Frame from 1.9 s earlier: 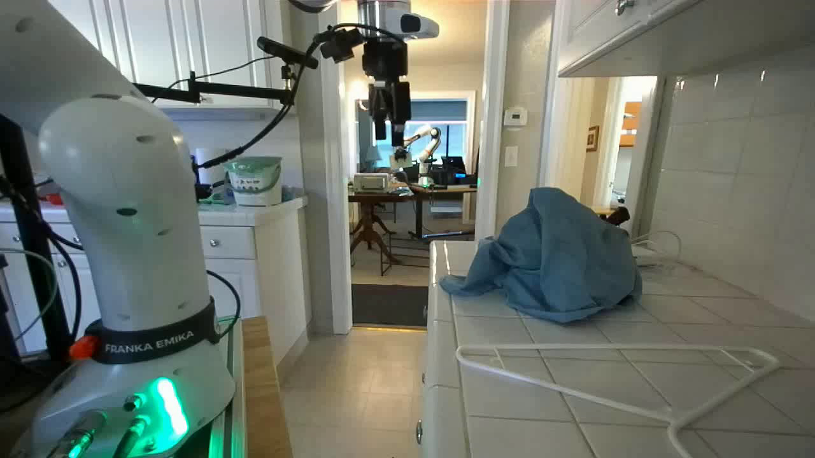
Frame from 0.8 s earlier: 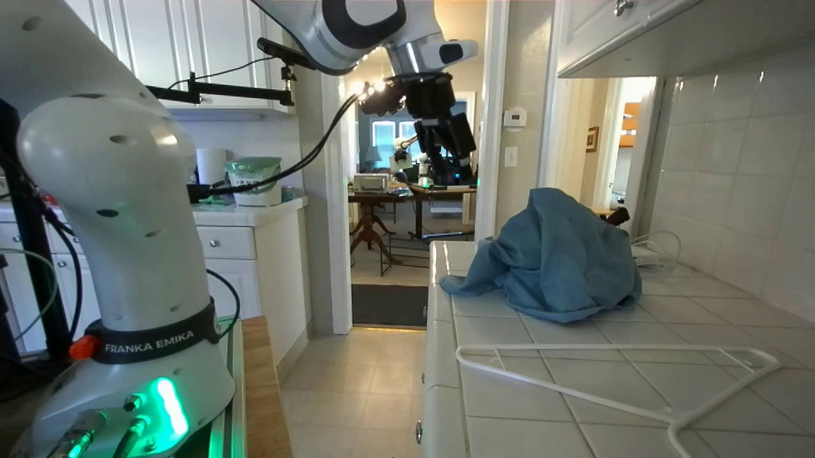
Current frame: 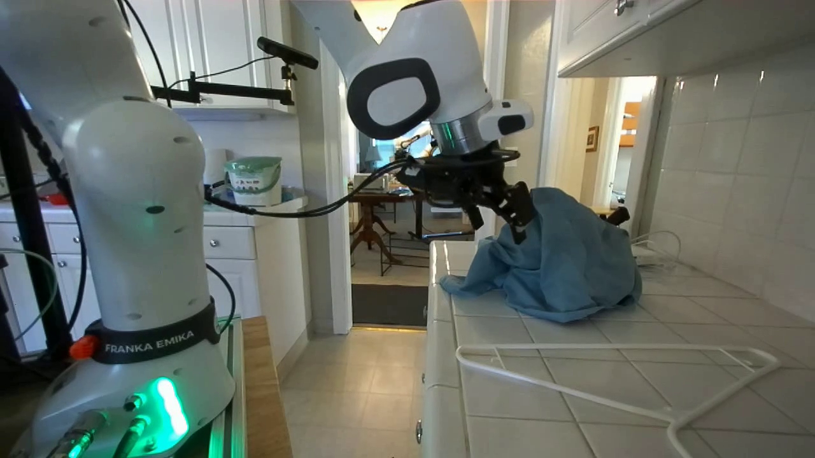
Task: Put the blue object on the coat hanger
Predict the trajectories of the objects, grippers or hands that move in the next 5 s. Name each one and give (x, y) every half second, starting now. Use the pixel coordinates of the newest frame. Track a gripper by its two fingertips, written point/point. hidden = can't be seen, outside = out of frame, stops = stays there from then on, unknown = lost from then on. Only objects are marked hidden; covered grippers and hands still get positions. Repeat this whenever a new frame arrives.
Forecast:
gripper: (519, 238)/(480, 226) (523, 250)/(483, 236) (547, 278)/(505, 259) (559, 293)/(521, 267) (562, 299)/(523, 271) (562, 298)/(524, 271) (564, 305)/(526, 275) (566, 318)/(527, 284) (579, 317)/(536, 283) (578, 321)/(534, 289) (578, 323)/(533, 291)

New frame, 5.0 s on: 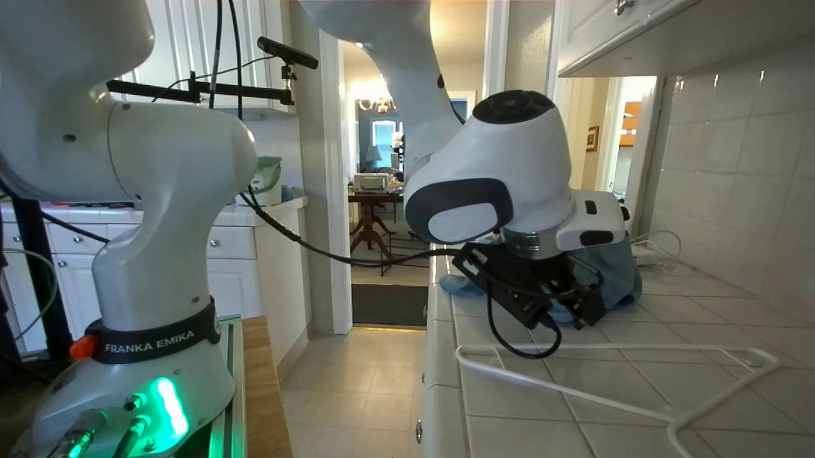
blue cloth: (553, 258) (553, 258) (553, 258) (553, 258) (553, 258) (563, 270) (573, 286) (578, 298) (582, 304) stops
gripper: (578, 323)/(533, 291) (576, 324)/(532, 294) (566, 322)/(547, 309) (561, 313)/(558, 311) (556, 308)/(555, 307) (578, 312)/(577, 312) (629, 348)/(627, 347) (619, 378)/(618, 377) (621, 401)/(619, 400) (637, 394)/(636, 393) (649, 395)/(639, 388)

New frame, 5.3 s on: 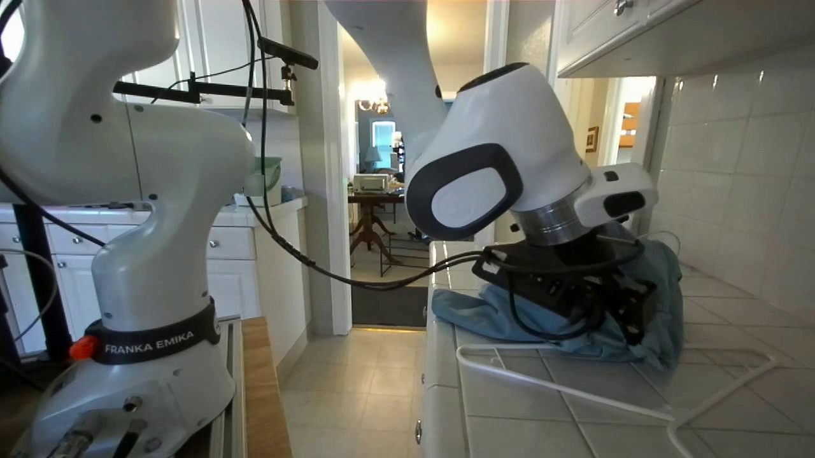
blue cloth: (586, 307) (586, 309) (587, 311) (588, 314) (588, 317) (588, 317) (589, 319) (591, 322) (592, 325) (592, 330) (592, 332)
gripper: (636, 342)/(603, 328) (621, 309)/(563, 289) (645, 289)/(576, 279) (640, 296)/(567, 289) (667, 289)/(589, 284) (643, 298)/(598, 294) (630, 307)/(624, 307) (644, 313)/(641, 313) (649, 329)/(645, 328) (619, 359)/(616, 358) (613, 368)/(610, 367)

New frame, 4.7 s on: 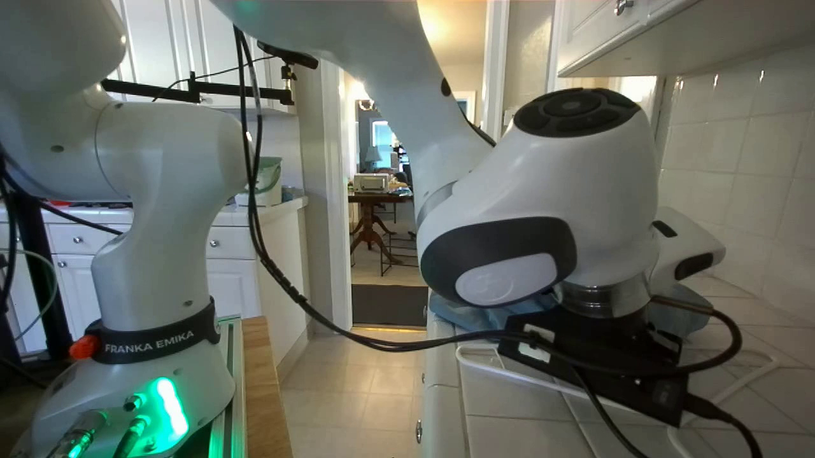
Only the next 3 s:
gripper: (613, 368)/(610, 367) (614, 369)/(610, 368) (619, 376)/(616, 375) (622, 379)/(614, 376) (651, 341)/(598, 327) (652, 289)/(580, 272) (629, 278)/(581, 258)

